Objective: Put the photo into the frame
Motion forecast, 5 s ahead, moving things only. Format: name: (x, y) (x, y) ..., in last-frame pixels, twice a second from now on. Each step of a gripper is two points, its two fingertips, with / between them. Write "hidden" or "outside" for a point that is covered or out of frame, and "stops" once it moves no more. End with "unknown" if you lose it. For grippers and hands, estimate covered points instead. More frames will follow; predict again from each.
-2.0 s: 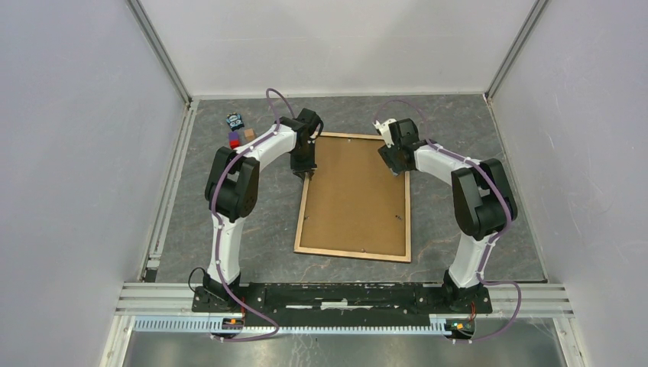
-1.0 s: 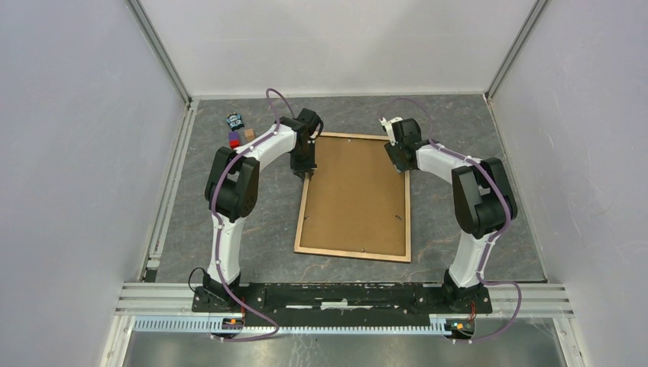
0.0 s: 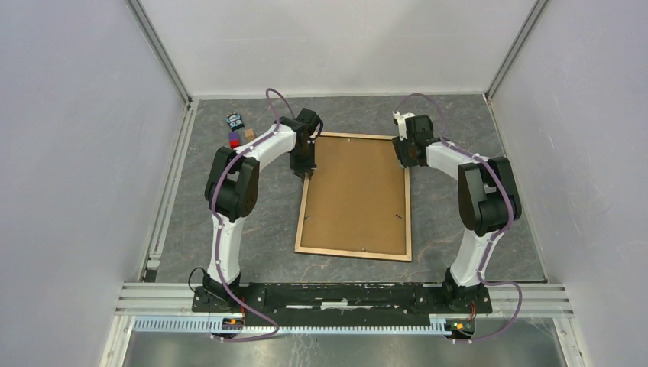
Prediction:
robot's left gripper: (305, 179)/(310, 178) (305, 179)/(310, 178) (306, 179)/(310, 178) (306, 179)/(310, 178) (305, 180)/(314, 179) (307, 166)/(320, 164) (309, 165)/(324, 164) (306, 165)/(323, 162) (310, 170)/(327, 167) (313, 168)/(333, 165) (312, 170)/(333, 167)
robot's right gripper: (402, 164)/(413, 160) (397, 165)/(411, 166) (403, 163)/(409, 165) (400, 161)/(412, 164) (396, 179)/(411, 179) (406, 173)/(406, 173) (391, 162)/(391, 162) (375, 154)/(381, 148) (389, 171)/(405, 164) (407, 192)/(426, 183) (403, 192)/(420, 184)

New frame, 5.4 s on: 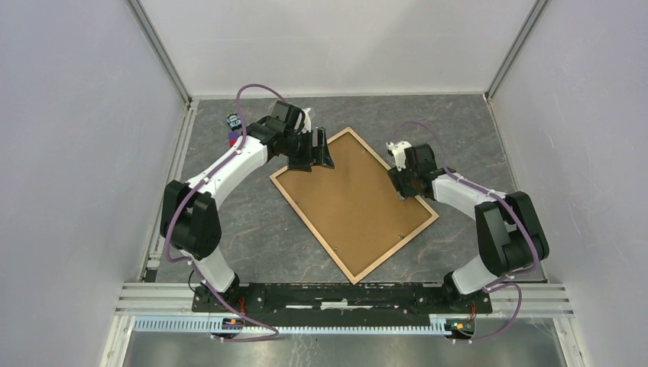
robot's right gripper: (401, 192)/(415, 185) (401, 188)/(408, 184) (403, 186)/(407, 184) (399, 187)/(412, 183) (416, 200)/(436, 203) (422, 221)/(434, 230) (428, 206)/(428, 206) (412, 171)/(421, 171) (378, 197)/(391, 189) (348, 242)/(354, 227) (350, 260)/(353, 250)

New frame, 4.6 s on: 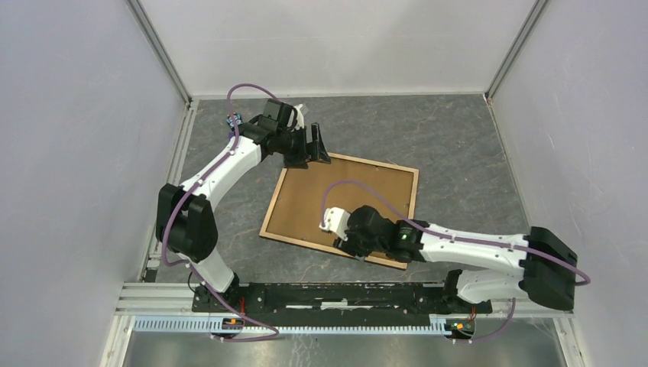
picture frame: (342, 207) (342, 207) (343, 206) (358, 198) (371, 191) (365, 191) (360, 190) (352, 188) (346, 186) stops
robot's left gripper: (309, 166)/(330, 162) (309, 167)/(330, 163) (304, 166)/(326, 162) (290, 168)/(314, 160) (322, 215)/(338, 202) (333, 217)/(343, 204) (331, 209)/(335, 204) (310, 197)/(314, 192) (310, 200)/(314, 195) (309, 198)/(313, 194) (304, 197)/(313, 185)
robot's right gripper: (347, 247)/(352, 233) (350, 260)/(352, 251) (351, 254)/(352, 251) (351, 244)/(353, 242) (351, 232)/(352, 230) (344, 222)/(346, 220) (342, 221)/(345, 219) (326, 226)/(348, 203) (309, 232)/(330, 212) (324, 225)/(333, 216) (329, 219)/(334, 215)

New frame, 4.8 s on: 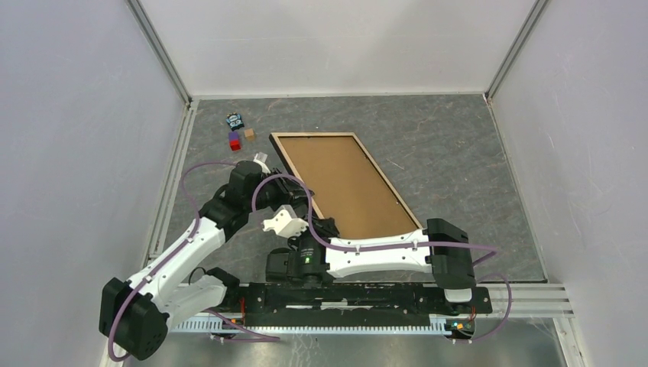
picture frame: (345, 189) (346, 172) (346, 155) (352, 146) (354, 152) (324, 187) (304, 203) (287, 207) (265, 207) (248, 209) (247, 210)
robot's left gripper: (309, 197)/(312, 192) (274, 176)/(292, 163) (238, 171)/(258, 159) (234, 171)/(257, 161) (237, 156)/(262, 148) (271, 138)/(295, 133) (273, 150)/(299, 147) (269, 152)/(295, 150) stops
robot's right gripper: (327, 221)/(332, 217) (356, 205)/(362, 200) (359, 178)/(365, 174) (357, 131)/(362, 131) (380, 166)/(384, 168) (366, 207)/(369, 209) (349, 221)/(352, 222) (330, 221)/(334, 223) (307, 223)/(311, 225) (287, 227)/(294, 229) (291, 222)/(313, 219)

